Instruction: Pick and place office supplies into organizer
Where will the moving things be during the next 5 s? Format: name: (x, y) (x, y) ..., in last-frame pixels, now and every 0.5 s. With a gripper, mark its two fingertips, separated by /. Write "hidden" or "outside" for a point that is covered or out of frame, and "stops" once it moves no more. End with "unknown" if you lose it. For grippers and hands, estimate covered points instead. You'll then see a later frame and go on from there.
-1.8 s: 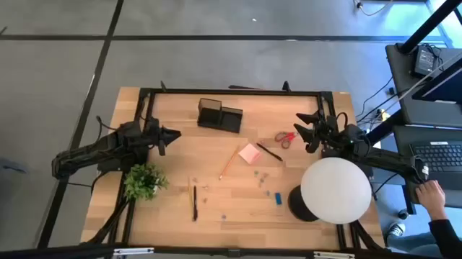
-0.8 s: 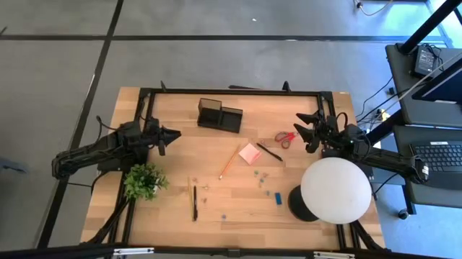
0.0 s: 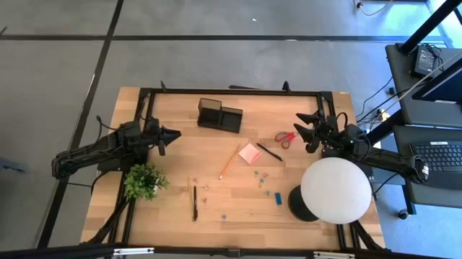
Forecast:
robot's left gripper: (181, 133)/(182, 135) (181, 133)/(182, 135) (181, 133)/(182, 135) (181, 133)/(182, 135) (181, 133)/(182, 135) (181, 133)/(182, 135) (181, 132)/(182, 133) (181, 129)/(182, 134) (178, 126)/(179, 132) (183, 133)/(186, 139) (196, 168)/(204, 174)

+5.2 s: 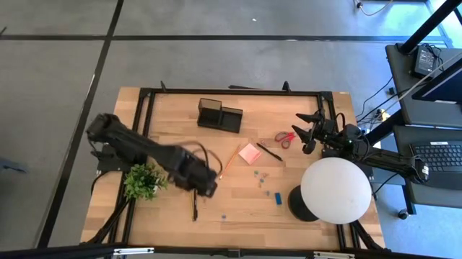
robot's left gripper: (192, 191)/(202, 194) (190, 206)/(201, 207) (193, 203)/(204, 203) (193, 204)/(204, 204) (195, 206)/(205, 207) (195, 206)/(205, 207) (194, 211)/(205, 212) (195, 211)/(205, 212) (195, 211)/(205, 212) (196, 212)/(203, 213) (197, 213)/(201, 214)

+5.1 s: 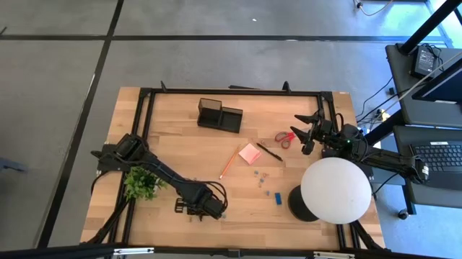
black pen: (199, 204) (199, 204) hidden hidden (216, 139) (213, 108) (210, 97) stops
robot's left gripper: (197, 214)/(200, 214) (197, 214)/(199, 214) (199, 214)/(200, 214) (214, 190)/(215, 190) (216, 143)/(218, 144) (210, 113)/(211, 114) (206, 102)/(207, 103) stops
robot's right gripper: (290, 127)/(294, 116) (290, 127)/(294, 116) (290, 127)/(294, 116) (290, 127)/(294, 116) (291, 127)/(295, 116) (291, 127)/(295, 116) (293, 124)/(296, 115) (296, 115)/(298, 105) (261, 103)/(266, 94) (233, 92)/(239, 83) (227, 96)/(230, 83)

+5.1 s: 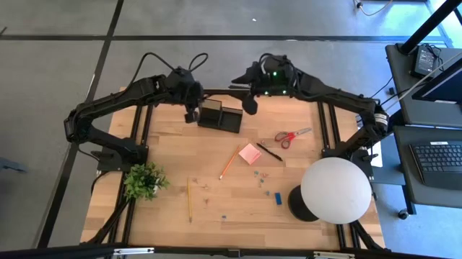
black pen: (207, 96) (204, 97) (210, 94) (216, 91) (216, 91) (216, 91) (216, 91) (213, 89) (210, 88) stops
robot's left gripper: (203, 99)/(203, 100) (201, 91)/(200, 93) (206, 77)/(205, 78) (211, 75)/(209, 75) (211, 75)/(209, 75) (210, 75)/(209, 75) (211, 74)/(209, 76) (207, 70)/(205, 75) (197, 76)/(196, 82) (182, 65)/(182, 71) (166, 60)/(171, 66)
robot's right gripper: (229, 94)/(232, 82) (231, 89)/(235, 84) (218, 96)/(223, 93) (216, 97)/(219, 94) (216, 98)/(218, 97) (217, 99)/(217, 98) (216, 99)/(217, 99) (217, 98)/(217, 97) stops

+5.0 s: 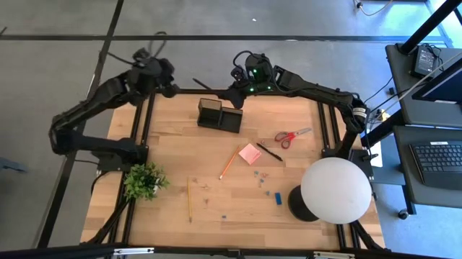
black pen: (209, 88) (207, 85) (207, 92) (203, 101) (203, 104) stops
robot's left gripper: (166, 60)/(171, 66) (187, 81)/(191, 85) (193, 95)/(193, 100) (194, 98)/(194, 103) stops
robot's right gripper: (218, 97)/(219, 95) (218, 93)/(219, 92) (219, 103)/(220, 101) (216, 110)/(216, 108) stops

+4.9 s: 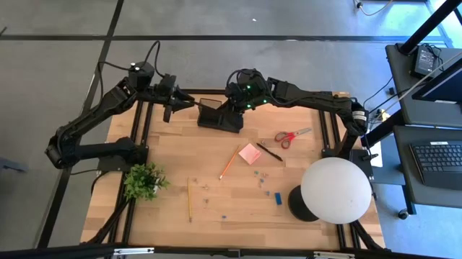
black pen: (203, 106) (203, 106) (203, 106) (204, 104) (206, 100) (201, 96) (204, 99) (204, 103) (204, 109) hidden hidden
robot's left gripper: (195, 101)/(194, 105) (194, 102)/(194, 105) (194, 103)/(194, 104) (195, 102)/(194, 104) (195, 99)/(195, 100) (196, 94)/(196, 95) (201, 97)/(202, 98) (200, 99)/(201, 101) (200, 101)/(200, 103) (195, 99)/(196, 103) (196, 86)/(197, 91)
robot's right gripper: (217, 113)/(217, 111) (217, 113)/(217, 111) (217, 113)/(217, 111) (217, 118)/(218, 111) (241, 126)/(246, 114) (243, 120)/(250, 109) (242, 120)/(249, 108) (242, 119)/(249, 108) (242, 119)/(249, 108) (242, 119)/(249, 108) (241, 122)/(245, 109)

